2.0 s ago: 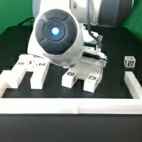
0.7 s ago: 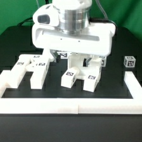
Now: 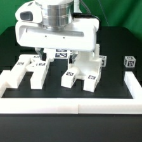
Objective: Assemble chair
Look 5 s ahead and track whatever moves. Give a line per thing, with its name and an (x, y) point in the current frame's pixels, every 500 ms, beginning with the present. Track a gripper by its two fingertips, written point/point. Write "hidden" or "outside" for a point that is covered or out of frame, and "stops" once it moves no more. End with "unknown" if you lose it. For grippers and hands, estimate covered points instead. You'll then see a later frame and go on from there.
gripper: (46, 60)/(69, 62) (28, 63)/(52, 63) (24, 66)/(48, 66) (23, 66)/(47, 67) (24, 67)/(47, 67) (24, 69)/(47, 69) (25, 74)/(48, 74) (26, 75)/(48, 76) (27, 80)/(49, 80) (26, 80)/(48, 81) (29, 80)/(48, 81)

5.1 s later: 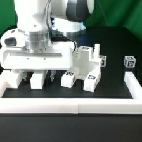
white chair backrest: (32, 68) (32, 67) (30, 60) (29, 49) (35, 42) (44, 34) (55, 32) (65, 31) (74, 31) (78, 32) (83, 34)
gripper: (29, 80)/(48, 81) (34, 80)/(43, 81) (32, 74)/(42, 74) (32, 58)/(43, 58) (34, 58)/(45, 58) (43, 47)/(54, 47) (57, 41)/(68, 40) (71, 40)/(81, 41) (74, 41)/(84, 42) (83, 44)/(94, 45) (88, 45)/(99, 45)

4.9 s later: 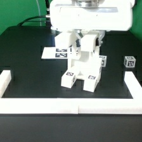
white chair backrest: (83, 34) (85, 36) (85, 37) (85, 37) (85, 35) (87, 35) (88, 36) stops
gripper: (86, 44)/(97, 45) (90, 46)/(100, 47) (89, 47)/(99, 48) (89, 47)/(99, 48) (89, 46)/(100, 46) (91, 46)/(101, 46) (92, 46)/(103, 46) (92, 46)/(102, 46) (91, 46)/(102, 47) stops

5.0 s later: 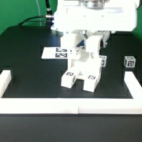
white chair backrest: (88, 36) (88, 36) (88, 36) (87, 35) (84, 35) (84, 35) (86, 35) (86, 37) (87, 38) (85, 42) (84, 48)
white chair seat with legs: (83, 68) (83, 68) (83, 68) (83, 68) (83, 68) (83, 68) (83, 68) (82, 68) (82, 67) (82, 67) (80, 66)
gripper: (90, 46)/(101, 46) (91, 46)/(101, 46) (90, 45)/(101, 46) (89, 45)/(100, 46) (86, 45)/(97, 46) (87, 45)/(97, 46) (89, 45)/(99, 46) (90, 47)/(100, 47) (90, 48)/(100, 48) (88, 52)/(98, 53) (86, 58)/(96, 59)

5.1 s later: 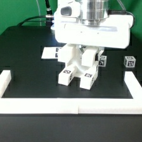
gripper: (86, 58)/(96, 59) (85, 60)/(95, 61) (83, 60)/(97, 61) (79, 60)/(101, 62) (81, 53)/(104, 55) (86, 39)/(109, 40) (90, 37)/(113, 38) (109, 32)/(131, 32) (112, 32)/(134, 32) (122, 35)/outside (123, 37)/outside

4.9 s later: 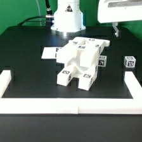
gripper: (121, 36)/outside (129, 43)/outside (129, 44)/outside (128, 53)/outside (128, 55)/outside (130, 56)/outside (130, 56)/outside (131, 56)/outside (130, 56)/outside (126, 53)/outside (112, 47)/(130, 48)

